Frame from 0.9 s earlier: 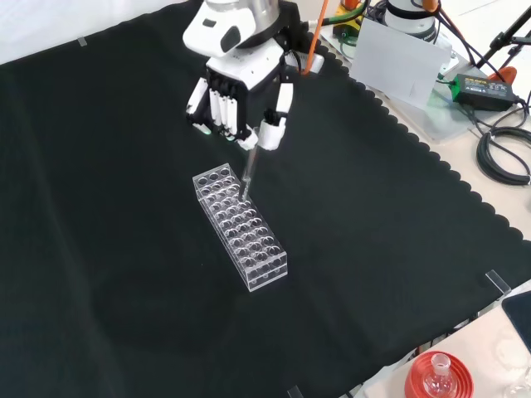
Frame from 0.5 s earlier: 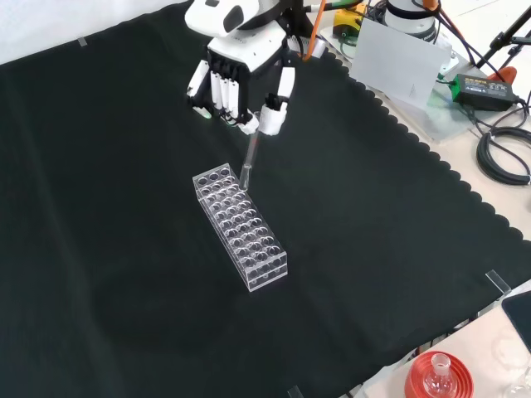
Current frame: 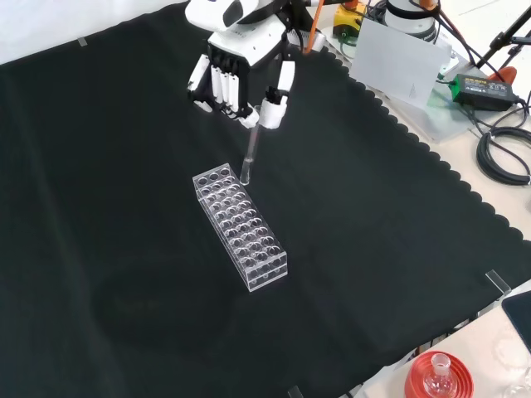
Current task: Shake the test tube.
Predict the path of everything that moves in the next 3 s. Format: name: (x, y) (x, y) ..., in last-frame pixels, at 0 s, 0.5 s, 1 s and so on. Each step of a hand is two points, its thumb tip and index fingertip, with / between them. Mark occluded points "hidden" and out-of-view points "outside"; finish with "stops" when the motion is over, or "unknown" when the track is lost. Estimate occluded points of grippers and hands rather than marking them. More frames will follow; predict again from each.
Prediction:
glass test tube: (251, 145) (246, 136) (279, 148) (298, 154) (250, 126) (220, 104) (233, 113)
white and black robot hand: (265, 123)/(253, 124) (259, 114)/(247, 114) (293, 126)/(281, 127) (310, 129)/(299, 131) (261, 102)/(249, 101) (232, 83)/(219, 80) (246, 91)/(233, 88)

